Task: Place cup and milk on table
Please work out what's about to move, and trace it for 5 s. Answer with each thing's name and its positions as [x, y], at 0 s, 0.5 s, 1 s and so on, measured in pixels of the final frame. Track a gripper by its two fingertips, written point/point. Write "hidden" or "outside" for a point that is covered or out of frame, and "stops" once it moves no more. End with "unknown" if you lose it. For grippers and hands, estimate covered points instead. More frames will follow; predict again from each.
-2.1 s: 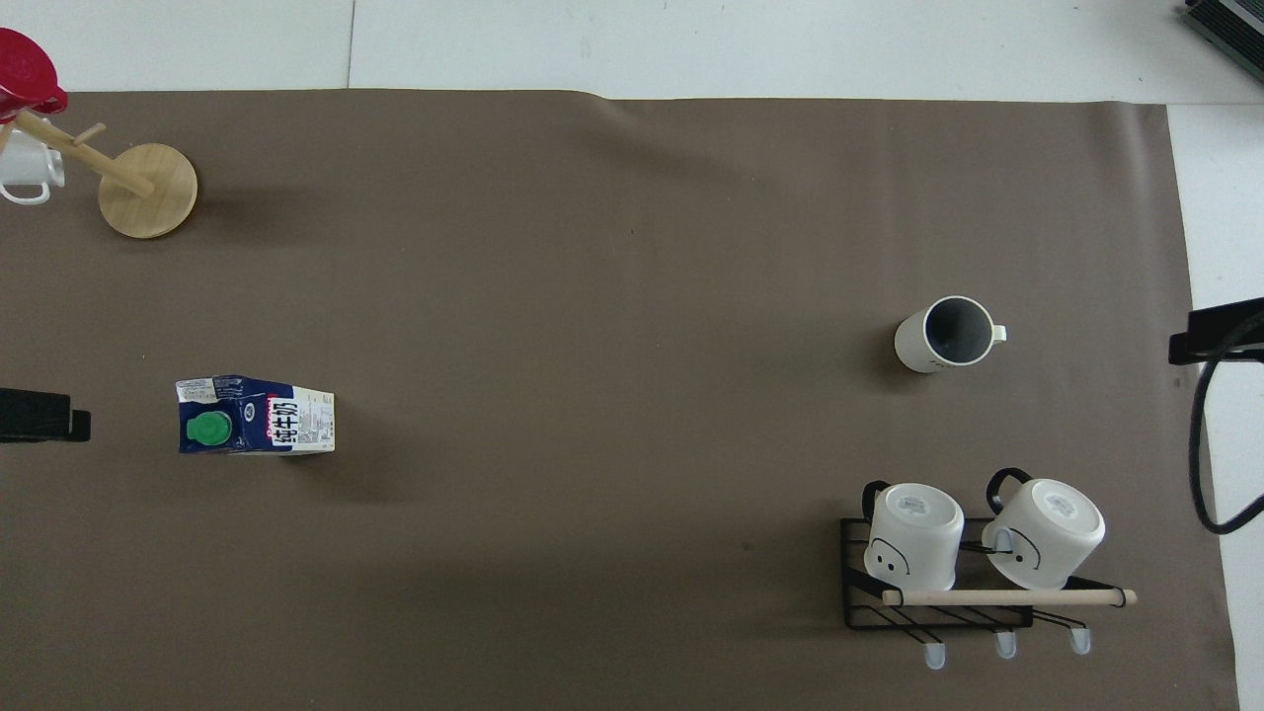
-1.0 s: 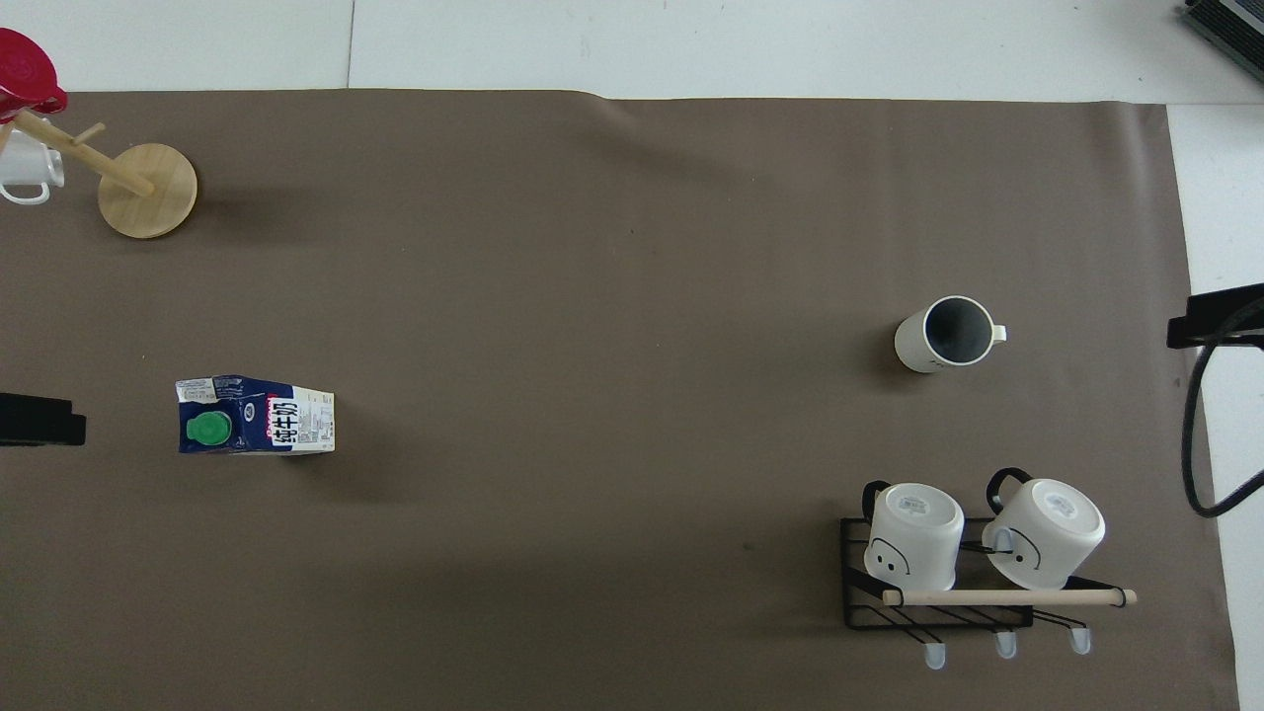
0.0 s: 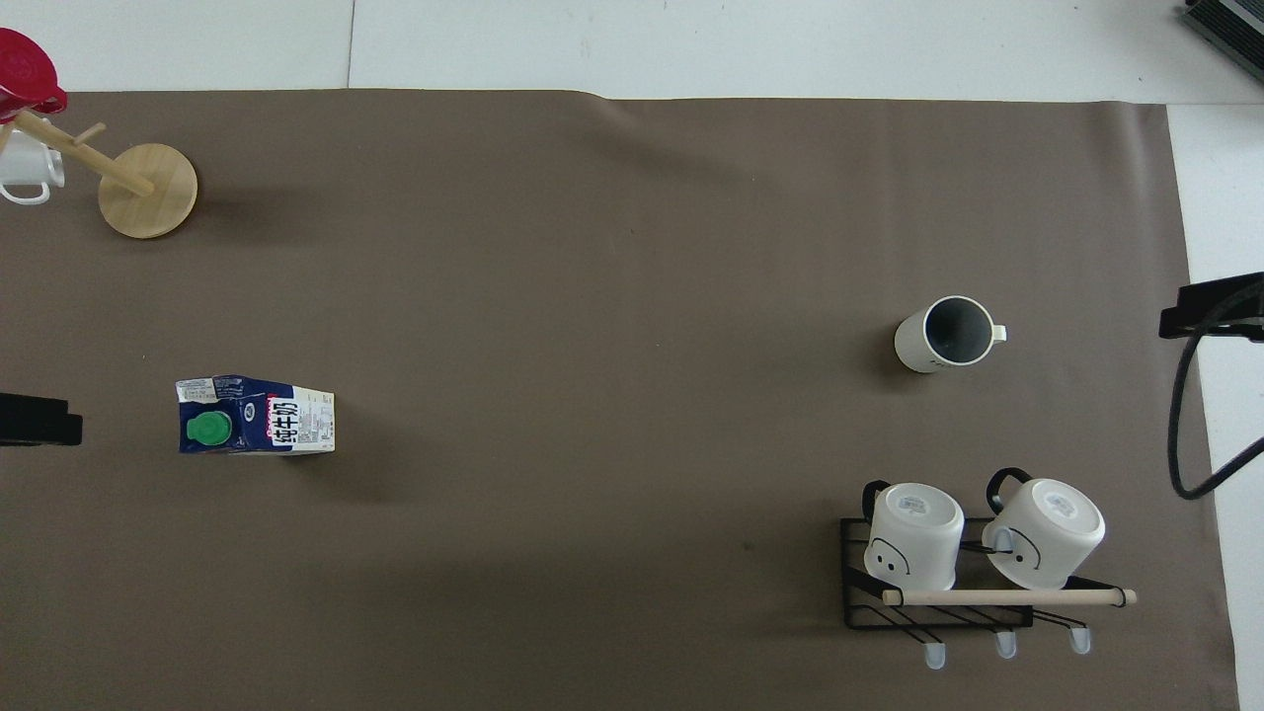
robot's right gripper: outside/[1172, 324] [1252, 329]/[1135, 312] [1122, 275]/[1023, 259] [990, 282]/[911, 263] [974, 329]/[900, 310] [971, 326]/[900, 306] [949, 327]/[908, 315] [928, 323]/[925, 322] [919, 321]/[915, 320] [823, 337]/[820, 337] [711, 360]/[707, 360]

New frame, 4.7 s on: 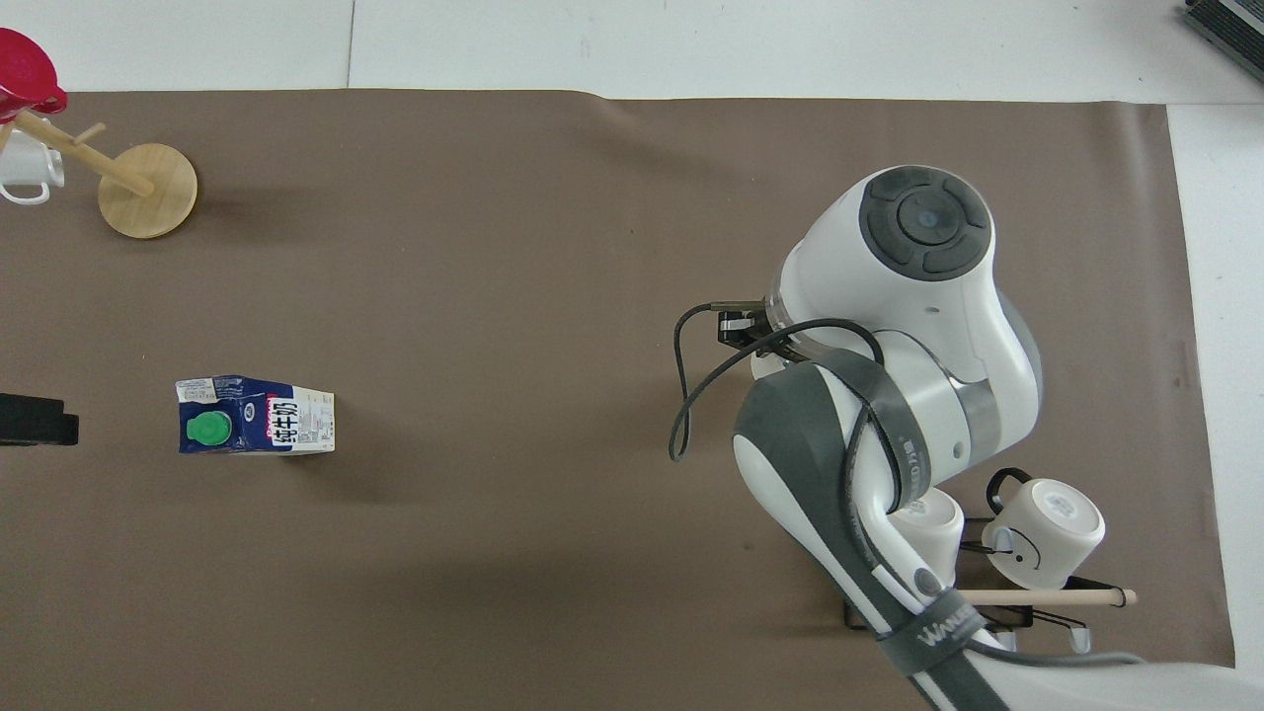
white cup with dark interior: [796, 352] hidden hidden hidden hidden hidden [658, 383] stops
robot's left gripper: [73, 432]/outside [71, 432]/outside [71, 432]/outside [69, 432]/outside [68, 432]/outside [68, 432]/outside [68, 432]/outside [91, 430]/outside [194, 405]/[99, 413] [235, 396]/[149, 405] [264, 397]/[179, 403]
robot's right gripper: [774, 349]/[770, 348] [658, 377]/[654, 377] [633, 377]/[629, 377] [643, 380]/[639, 380] [634, 383]/[631, 383] [653, 381]/[614, 379] [702, 347]/[622, 338] [820, 316]/[731, 300] [964, 302]/[857, 284] [1117, 332]/[999, 306] [1246, 371]/[1123, 362]

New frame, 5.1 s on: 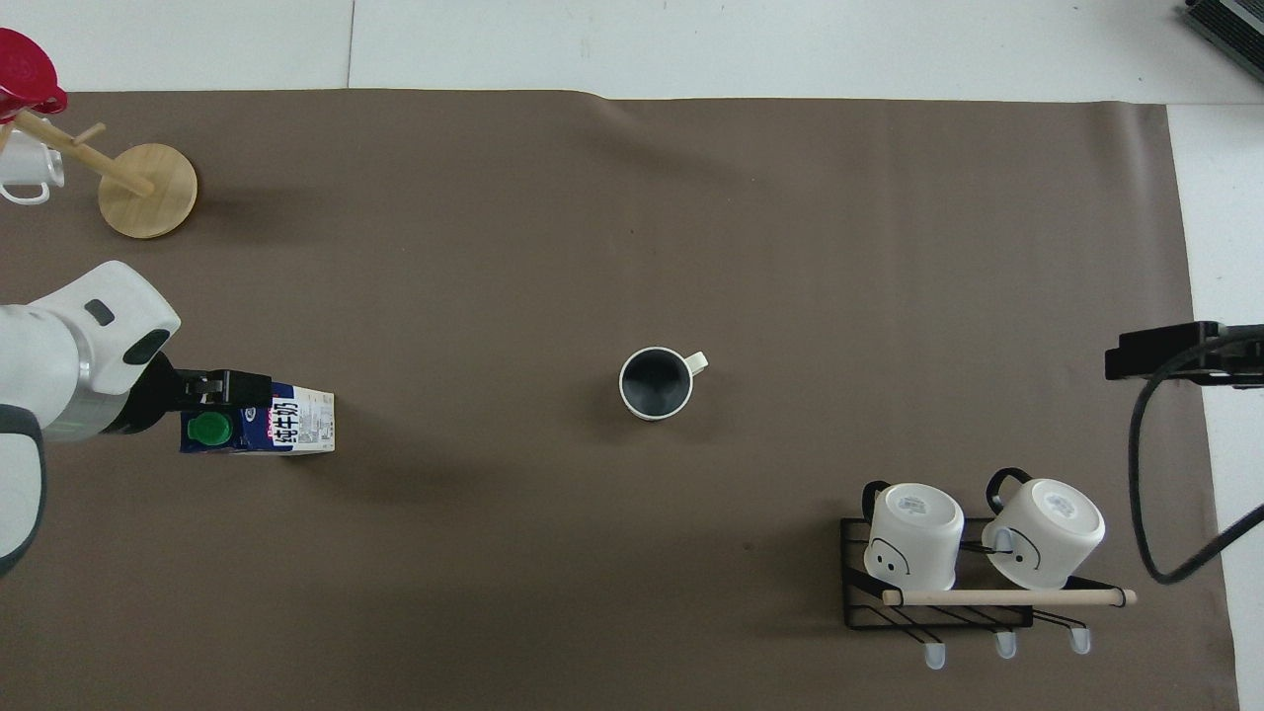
blue milk carton with green cap: [255, 417] [257, 415] [253, 415] [253, 415] [253, 415] [253, 415] [253, 415] [252, 416] [242, 413] [306, 396] [382, 382]
robot's left gripper: [272, 398]/[187, 402] [273, 402]/[189, 398] [267, 404]/[182, 396] [266, 410]/[180, 398] [264, 420]/[180, 405] [271, 429]/[188, 414] [268, 429]/[195, 415] [260, 428]/[203, 417] [240, 419]/[186, 410] [328, 403]/[273, 400] [384, 386]/[331, 387]
robot's right gripper: [1237, 372]/[1115, 365] outside/[1149, 371] outside/[1154, 352] outside/[1167, 348] stops

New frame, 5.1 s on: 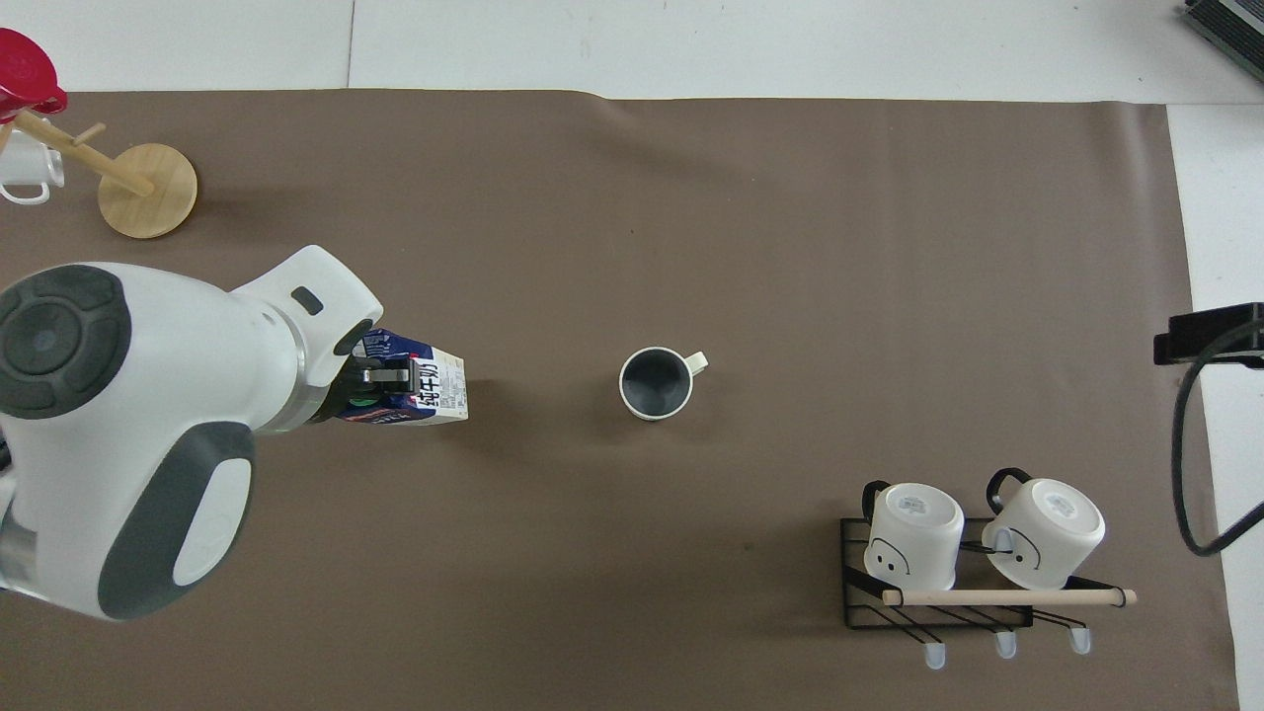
blue milk carton with green cap: [401, 379] [463, 372] [494, 384] [536, 382] [549, 375] [555, 376] [566, 380] stops
robot's left gripper: [410, 383]/[358, 385] [478, 372]/[426, 376] [506, 384]/[453, 389] [555, 378]/[503, 384] [563, 369]/[512, 377] [572, 372]/[521, 379] [585, 374]/[527, 382] [591, 372]/[520, 383] [603, 371]/[521, 387] [608, 364]/[519, 386] [401, 342]/[299, 345]

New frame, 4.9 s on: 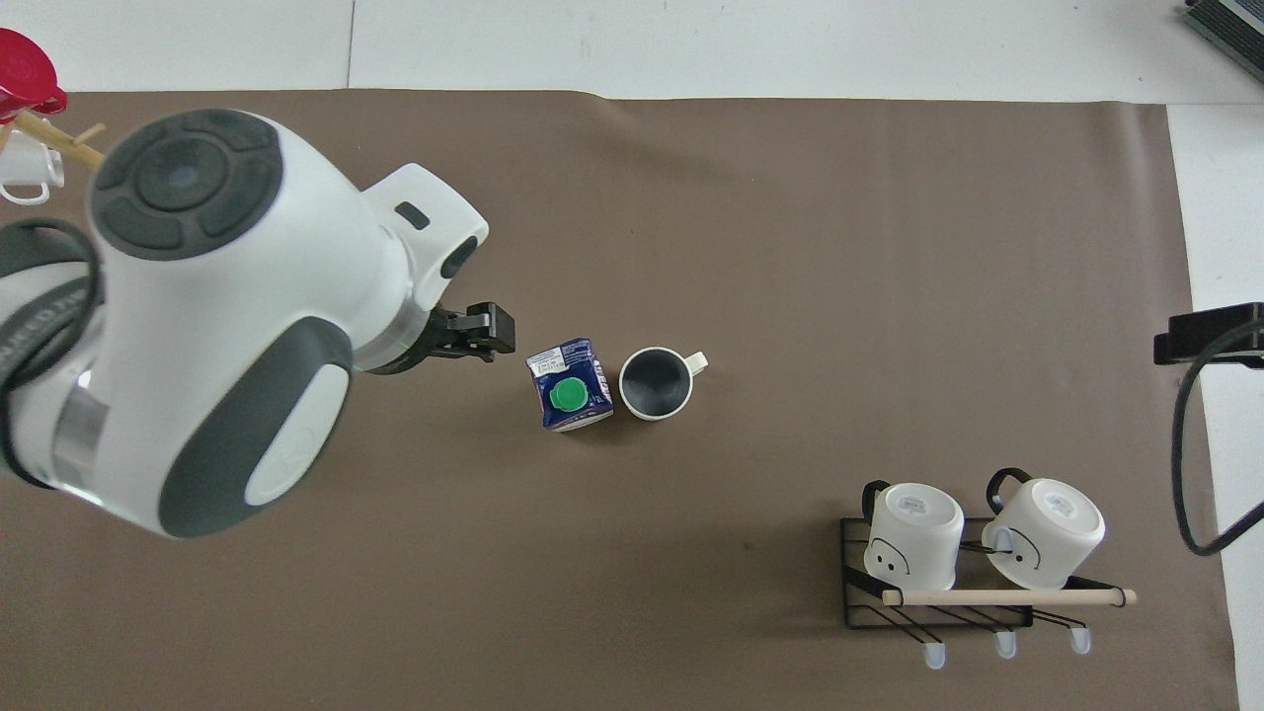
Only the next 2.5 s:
robot's left gripper: [428, 345]/[327, 350] [255, 353]/[143, 352] [196, 356]/[84, 351] [112, 349]/outside [165, 352]/[52, 351] [175, 354]/[62, 351]

